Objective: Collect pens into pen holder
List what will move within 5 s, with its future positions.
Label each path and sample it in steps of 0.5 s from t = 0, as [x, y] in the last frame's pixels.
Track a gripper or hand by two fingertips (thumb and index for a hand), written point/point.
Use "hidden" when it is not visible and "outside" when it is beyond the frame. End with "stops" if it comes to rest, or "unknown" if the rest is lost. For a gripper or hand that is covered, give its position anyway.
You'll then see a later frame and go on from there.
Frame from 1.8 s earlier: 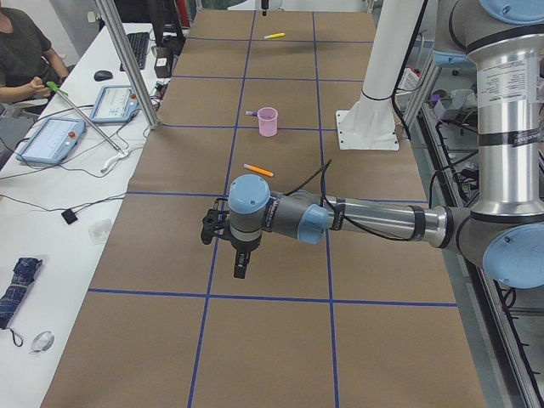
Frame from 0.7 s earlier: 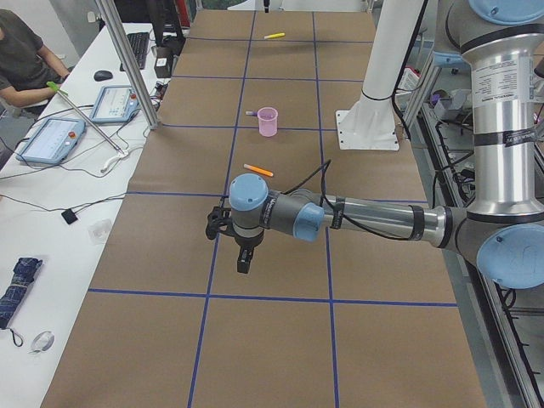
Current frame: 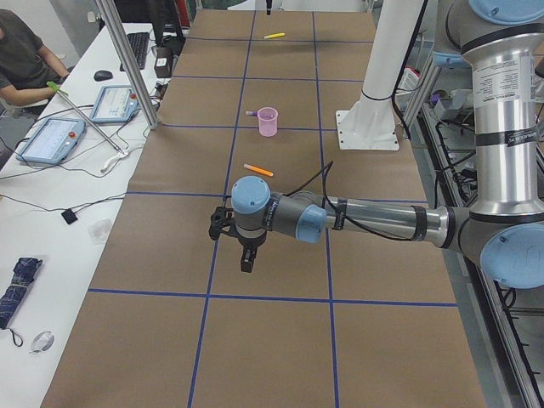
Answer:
hand on the left: [55, 88]/[60, 92] [55, 88]/[60, 92] [55, 88]/[60, 92] [55, 88]/[60, 92] [55, 88]/[60, 92] [55, 88]/[60, 92] [55, 88]/[60, 92] [55, 88]/[60, 92] [66, 60]/[71, 65] [96, 68]/[102, 71] [91, 76]/[97, 79]
hand on the right: outside outside outside outside outside outside outside outside [68, 55]/[74, 59] [116, 44]/[125, 44] outside
robot's right gripper: [268, 16]/[268, 10] [269, 22]/[269, 15] [270, 27]/[269, 21] [269, 31]/[268, 24] [270, 34]/[268, 27] [272, 37]/[269, 31] [273, 39]/[270, 33] [273, 39]/[271, 35] stops

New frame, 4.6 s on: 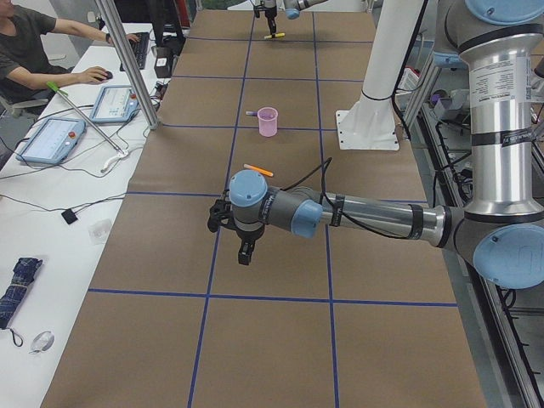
yellow pen: [275, 36] [271, 35] [267, 34] [263, 35] [255, 41] [250, 52] [256, 73] [261, 95] [265, 113] [266, 116] [267, 118]
hand on the left: [104, 71]/[110, 74] [86, 77]/[92, 80] [69, 83]/[74, 87] [55, 88]/[60, 92] stops
robot's left gripper: [247, 260]/[255, 234] [247, 260]/[255, 233] [247, 257]/[255, 231] [245, 251]/[254, 225] [242, 244]/[252, 218] [235, 236]/[247, 211] [229, 228]/[242, 204] [230, 227]/[243, 204] [223, 223]/[236, 201] [216, 215]/[231, 196] [227, 215]/[241, 200]
robot's right gripper: [273, 40]/[272, 37] [273, 40]/[272, 37] [271, 39]/[271, 38] [259, 34]/[259, 33] [249, 35]/[249, 34] [248, 57]/[248, 56] [258, 84]/[258, 83] [263, 98]/[263, 96] [265, 102]/[265, 98] [263, 93]/[263, 86] [262, 82]/[263, 76]

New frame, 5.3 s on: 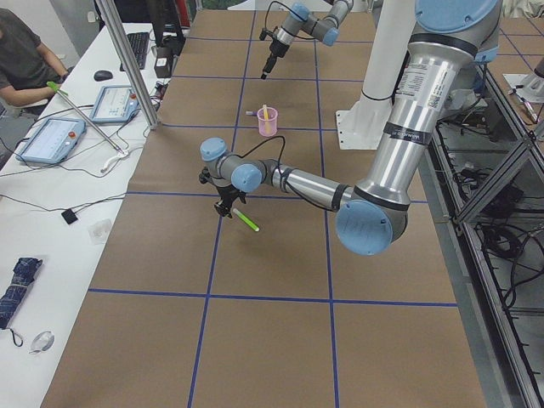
green pen: [246, 219] [246, 219] [246, 219] [246, 213] [248, 181] [250, 149] [254, 125] [259, 113] [265, 100] [264, 107] [263, 117]
robot's left gripper: [231, 217]/[244, 204] [236, 218]/[247, 207] [238, 220]/[249, 211] [241, 221]/[247, 216] [244, 215]/[247, 213] [240, 163]/[243, 161] [252, 116]/[254, 114] [261, 108]/[263, 105] [262, 100]/[263, 97] [257, 103]/[258, 100] [257, 109]/[258, 106]

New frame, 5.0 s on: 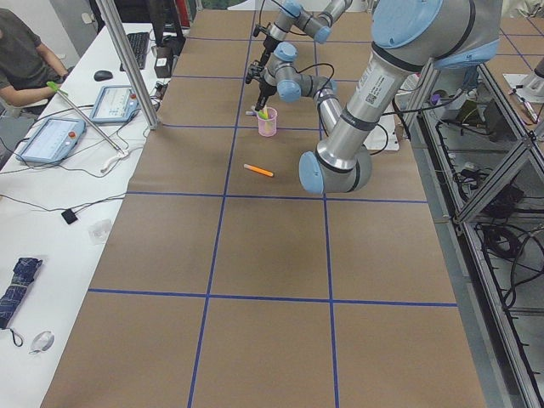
robot's left gripper: [257, 110]/[258, 107] [249, 114]/[253, 103] [242, 126]/[244, 113] [242, 132]/[245, 119] stops
robot's right gripper: [257, 75]/[259, 68] [256, 79]/[258, 72] [247, 93]/[252, 87] [248, 105]/[252, 97] [251, 111]/[254, 103] [251, 116]/[254, 107] [253, 117]/[256, 109] [254, 118]/[257, 110] [255, 118]/[257, 112] [255, 116]/[256, 115] [249, 108]/[249, 106]

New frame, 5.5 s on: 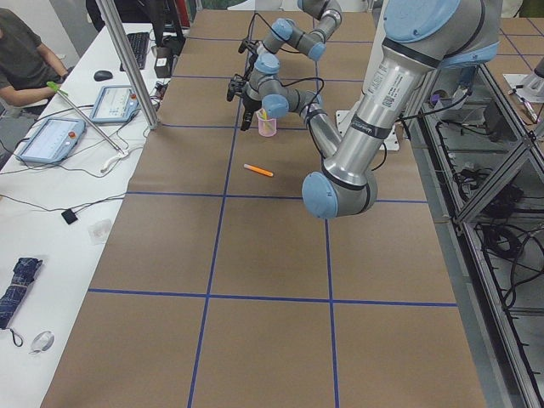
robot's left gripper: [243, 130]/[245, 118] [241, 131]/[244, 118] [237, 139]/[241, 126] [236, 142]/[240, 130] [236, 144]/[240, 132] [236, 156]/[243, 145] [241, 165]/[248, 155] [248, 169]/[255, 158] [250, 169]/[257, 158] [250, 171]/[257, 161] [252, 171]/[257, 163]
robot's right gripper: [240, 89]/[240, 87] [245, 90]/[246, 89] [255, 97]/[255, 95] [256, 101]/[256, 99] [258, 103]/[259, 97] [256, 87]/[255, 80] [247, 71]/[248, 65] [248, 65]/[249, 58] stops

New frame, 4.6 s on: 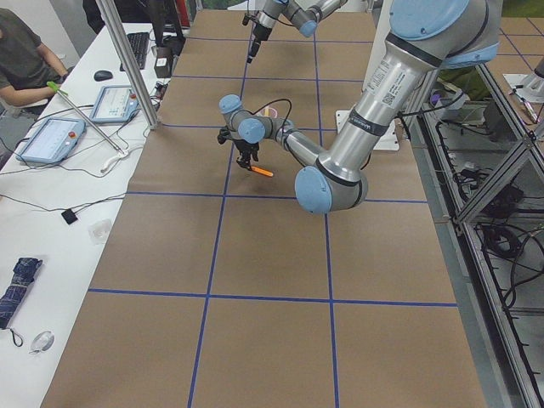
orange pen: [258, 170] [258, 170] [258, 167] [256, 156] [254, 146] [255, 129] [257, 107] [259, 101] [261, 107] [262, 114] [263, 117]
robot's left gripper: [251, 171]/[257, 162] [252, 172]/[257, 163] [252, 172]/[257, 165] [254, 171]/[256, 168] [252, 163]/[254, 160] [249, 120]/[251, 118] [255, 97]/[257, 95] [255, 96]/[257, 94] [256, 97]/[258, 95] [257, 100]/[259, 98] [255, 102]/[263, 91]

